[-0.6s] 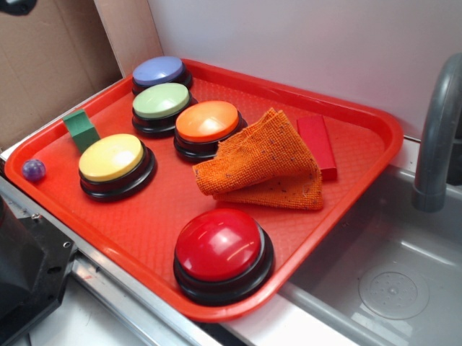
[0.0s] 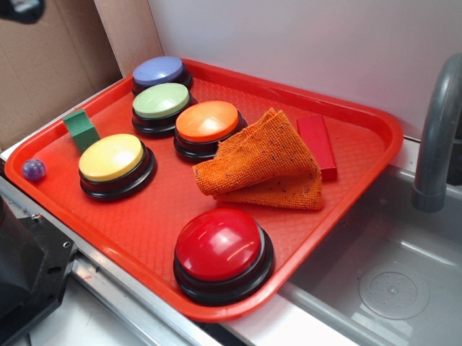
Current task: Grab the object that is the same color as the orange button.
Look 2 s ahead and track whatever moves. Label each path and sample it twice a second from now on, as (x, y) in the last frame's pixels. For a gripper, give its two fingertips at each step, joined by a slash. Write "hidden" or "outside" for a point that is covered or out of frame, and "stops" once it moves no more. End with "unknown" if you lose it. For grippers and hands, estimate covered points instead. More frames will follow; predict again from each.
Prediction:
robot's right gripper: outside/(38, 19) (87, 31)/(135, 41) (184, 68)/(222, 86) (252, 126)/(277, 150) (261, 160)/(282, 183)

